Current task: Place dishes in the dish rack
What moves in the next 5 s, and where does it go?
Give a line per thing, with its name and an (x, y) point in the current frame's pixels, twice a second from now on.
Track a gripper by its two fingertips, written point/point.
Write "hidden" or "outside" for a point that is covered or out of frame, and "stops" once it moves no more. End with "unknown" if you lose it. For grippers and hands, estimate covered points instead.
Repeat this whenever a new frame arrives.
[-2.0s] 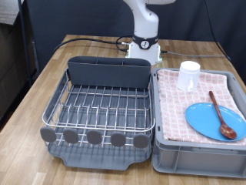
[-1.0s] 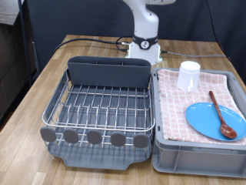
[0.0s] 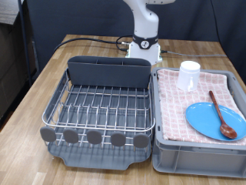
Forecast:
gripper: outside outside (226, 20)/outside (222, 48)/outside (225, 60)/outside (222, 72)/outside (218, 84)/outside (213, 95)/(241, 97) (208, 103)/(235, 105) (205, 106)/(231, 109) (203, 109)/(229, 111)

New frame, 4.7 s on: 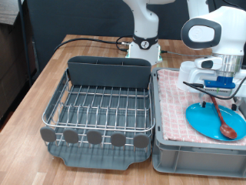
brown wooden spoon: (222, 117) (222, 117) (222, 117) (225, 112) (219, 98) (212, 82) (187, 69) (165, 60) (153, 50) (140, 39) (137, 42)
gripper: (204, 107)/(230, 110) (202, 109)/(228, 112) (208, 110)/(222, 112) (217, 109)/(221, 109) (222, 91)/(226, 92) (216, 74)/(219, 74) (189, 69)/(192, 70) (175, 60)/(177, 61) (159, 50)/(160, 51) (147, 40)/(147, 42) (144, 42)/(144, 44)

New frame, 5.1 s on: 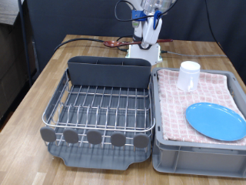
brown wooden spoon: (136, 43) (131, 46) (130, 46) (131, 45) (131, 45) (130, 46) (126, 51) (123, 57) (122, 61) stops
gripper: (143, 43)/(143, 44) (138, 46)/(138, 47) (136, 45)/(136, 47) (137, 43)/(137, 44) (138, 43)/(138, 44) (136, 43)/(136, 45) (132, 47)/(132, 48) (129, 55)/(129, 56) (125, 55)/(125, 59) (124, 43)/(128, 53) (138, 36)/(154, 46)

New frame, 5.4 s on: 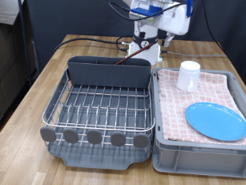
gripper: (143, 38)/(162, 46) (161, 42)/(186, 48) (169, 45)/(196, 52) (186, 49)/(215, 54) (189, 71)/(217, 73) (189, 77)/(217, 75) (183, 84)/(210, 80) (183, 91)/(210, 87) (186, 96)/(212, 91) (186, 101)/(212, 96) (185, 104)/(211, 100)

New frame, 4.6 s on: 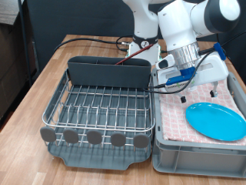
gripper: (186, 102)/(212, 97) (185, 105)/(211, 101) (185, 107)/(210, 103) (186, 109)/(211, 106) (186, 110)/(212, 107) (186, 110)/(212, 107) (186, 110)/(212, 107) (186, 110)/(212, 107) (190, 110)/(205, 108) (195, 109)/(197, 109) (195, 110)/(196, 109)

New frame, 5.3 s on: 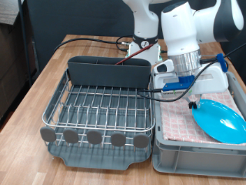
blue oval plate: (221, 121) (205, 108) (189, 96) (175, 88) (162, 80) (149, 71) (135, 61) (116, 59) (97, 57) (81, 56) (80, 56)
gripper: (194, 109)/(195, 108) (189, 97)/(190, 97) (172, 74)/(172, 74) (167, 72)/(168, 72) (152, 60)/(152, 60) (132, 40)/(133, 40) (124, 37)/(124, 37) (112, 37)/(113, 38) (87, 32)/(88, 33) (73, 30)/(73, 31) (73, 30)/(74, 31)

